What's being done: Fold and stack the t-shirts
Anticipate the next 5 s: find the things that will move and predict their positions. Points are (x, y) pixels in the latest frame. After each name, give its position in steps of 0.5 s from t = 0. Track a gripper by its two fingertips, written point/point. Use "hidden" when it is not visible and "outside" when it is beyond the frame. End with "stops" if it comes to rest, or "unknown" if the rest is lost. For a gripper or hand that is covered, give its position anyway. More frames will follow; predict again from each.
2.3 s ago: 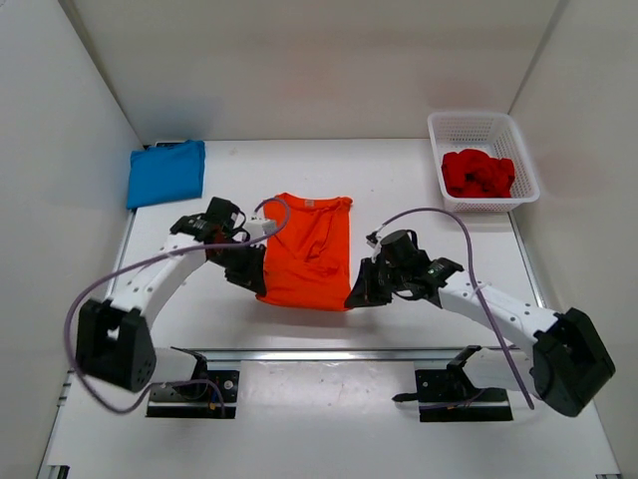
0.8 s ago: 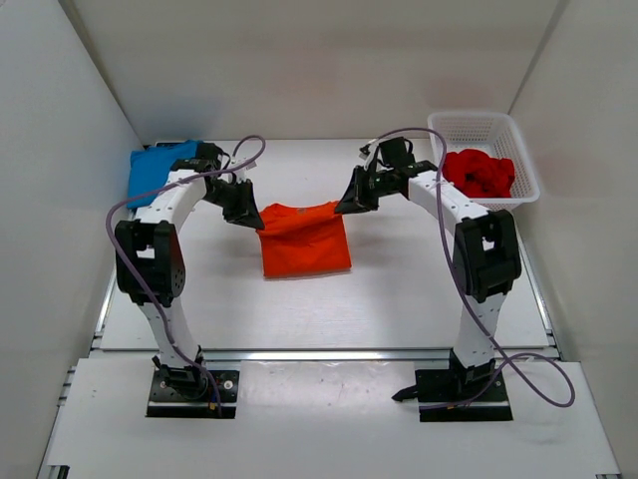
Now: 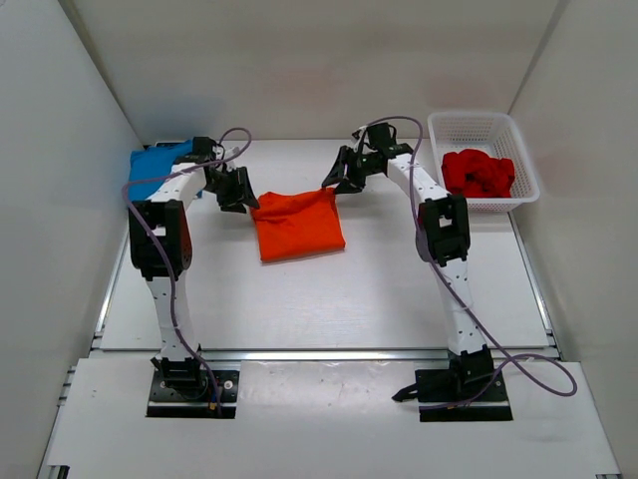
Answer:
orange t-shirt: (298, 226) (298, 226) (298, 226) (296, 219) (298, 211) (300, 210) (300, 210) (300, 211) (301, 213) stops
left gripper: (245, 213)/(260, 208) (261, 204)/(269, 203) (271, 214)/(276, 214) (271, 213)/(278, 214) (253, 197)/(269, 197) (238, 211)/(262, 206) (241, 242)/(263, 231) (250, 244)/(270, 234) (261, 242)/(272, 236) stops
right gripper: (322, 186)/(335, 194) (312, 193)/(320, 196) (311, 198)/(316, 200) (315, 196)/(320, 198) (320, 190)/(324, 192) (317, 172)/(322, 174) (297, 167)/(302, 169) (270, 199)/(275, 202) (263, 194)/(268, 197) (261, 202)/(266, 205) (266, 205)/(271, 208)

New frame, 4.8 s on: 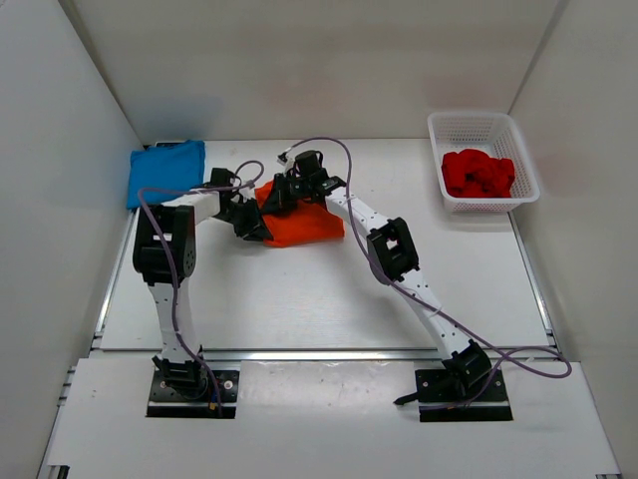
orange t-shirt: (299, 214) (298, 218) (298, 218) (298, 218) (298, 218) (298, 218) (298, 218) (298, 218) (291, 215) (286, 213) (286, 213)
left gripper: (266, 241)/(272, 237) (260, 248)/(269, 247) (247, 243)/(264, 241) (252, 183)/(259, 182) (270, 190)/(277, 190) (265, 198)/(273, 199) (264, 201)/(272, 201) (270, 210)/(277, 210) (255, 200)/(273, 200) (244, 203)/(270, 201) (244, 229)/(269, 225)
right gripper: (261, 211)/(266, 214) (273, 196)/(278, 197) (291, 171)/(297, 173) (343, 154)/(348, 156) (324, 205)/(328, 207) (331, 227)/(335, 229) (332, 238)/(336, 240) stops

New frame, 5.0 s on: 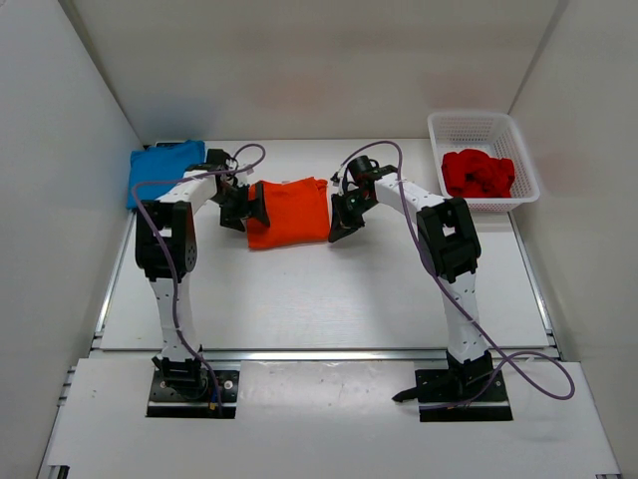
orange t-shirt: (286, 213) (297, 205) (295, 193) (249, 172) (214, 169) (187, 170) (175, 173) (169, 178) stops
left gripper: (244, 231)/(269, 227) (261, 221)/(276, 218) (261, 194)/(266, 193) (228, 158)/(233, 157) (198, 148)/(203, 147) (161, 145)/(166, 144) (142, 152)/(153, 152) (117, 168)/(150, 169) (157, 172)/(187, 165) (290, 195)/(309, 162) (299, 224)/(317, 190)
right gripper: (329, 241)/(333, 242) (334, 234)/(338, 236) (349, 190)/(353, 192) (362, 180)/(366, 182) (362, 178)/(366, 180) (363, 178)/(367, 180) (362, 179)/(366, 181) (362, 179)/(366, 181) (377, 175)/(385, 178) (432, 161)/(454, 164) (458, 150)/(477, 156)

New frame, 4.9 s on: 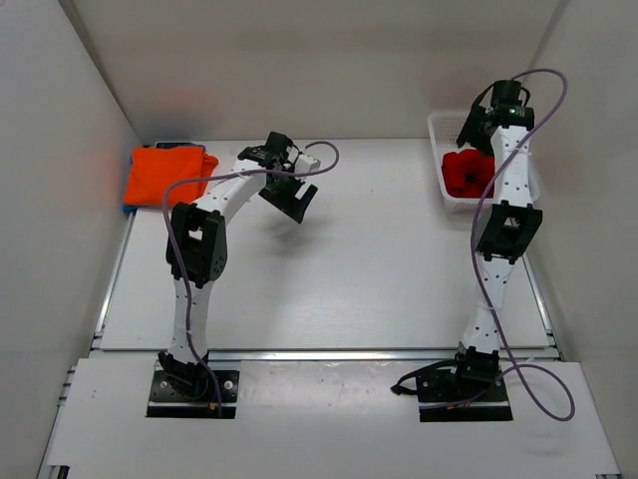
dark red t-shirt: (477, 175) (477, 175) (483, 159) (449, 108) (362, 100) (328, 140) (356, 160) (355, 188) (355, 188) (355, 191) (356, 196)
left gripper: (299, 223)/(316, 188) (298, 229)/(321, 197) (299, 221)/(322, 189) (293, 216)/(317, 185) (231, 173)/(255, 176) (188, 143)/(227, 151) (220, 151)/(248, 156) (288, 197)/(308, 166) (279, 200)/(298, 168) (276, 201)/(296, 169) (281, 203)/(303, 170)
right gripper: (458, 146)/(480, 153) (458, 165)/(465, 168) (495, 113)/(500, 115) (451, 18)/(456, 20) (383, 1)/(389, 4) (368, 15)/(373, 18) (351, 103)/(356, 107) (384, 233)/(408, 238) (354, 229)/(379, 230) (344, 230)/(361, 228) (374, 215)/(381, 218)

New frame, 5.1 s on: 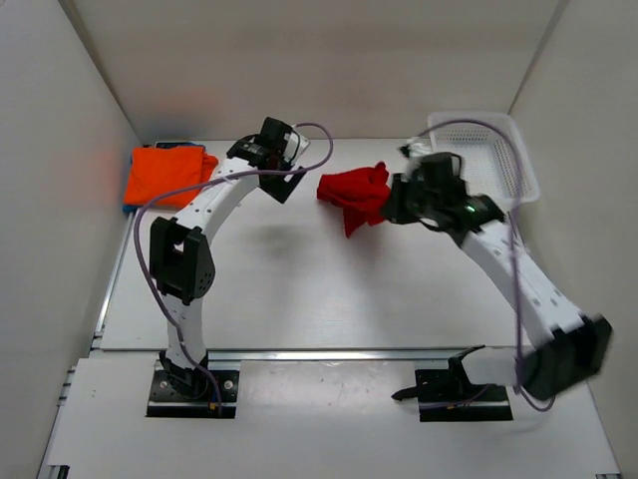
dark red t-shirt: (356, 197) (370, 238) (374, 242) (373, 225) (363, 167) (335, 173) (348, 224) (354, 235) (358, 240) (348, 248) (326, 260)
left gripper: (282, 204)/(304, 170) (320, 242)/(344, 210) (329, 253)/(345, 233) (327, 224)/(332, 221) (301, 152)/(306, 149) (278, 170)/(283, 166) (255, 245)/(281, 215) (264, 247)/(287, 246) (276, 248)/(290, 249) (273, 249)/(279, 247) (249, 251)/(255, 249)
right gripper: (381, 212)/(385, 216) (407, 263)/(411, 267) (411, 272)/(415, 276) (415, 254)/(419, 258) (431, 188)/(435, 192) (417, 219)/(421, 223) (404, 266)/(408, 270) (406, 292)/(410, 296) (405, 306)/(409, 310) (405, 301)/(416, 308) (402, 287)/(424, 298)

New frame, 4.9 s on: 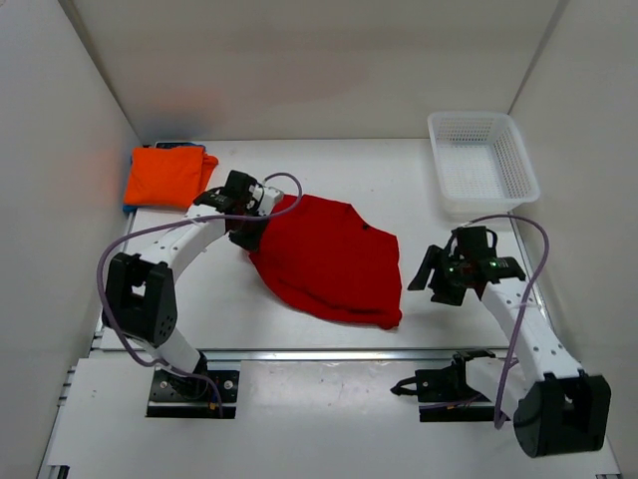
dark red t-shirt: (327, 260) (325, 250) (326, 231) (328, 214) (331, 202) (327, 209) (323, 228) (323, 228) (322, 228) (326, 237) (332, 181)
left gripper: (251, 250)/(257, 249) (237, 245)/(243, 243) (218, 232)/(223, 231) (203, 222)/(208, 221) (199, 218)/(204, 217) (202, 220)/(209, 218) (210, 228)/(223, 225) (211, 230)/(223, 227) (212, 232)/(221, 229) (208, 243)/(214, 241) (205, 147)/(209, 144)
right gripper: (408, 289)/(432, 300) (404, 262)/(422, 270) (418, 216)/(428, 222) (428, 177)/(433, 180) (431, 152)/(435, 155) (413, 164)/(422, 167) (377, 210)/(397, 213) (395, 261)/(412, 266) (389, 256)/(398, 260) (400, 273)/(405, 276) (424, 149)/(428, 153)

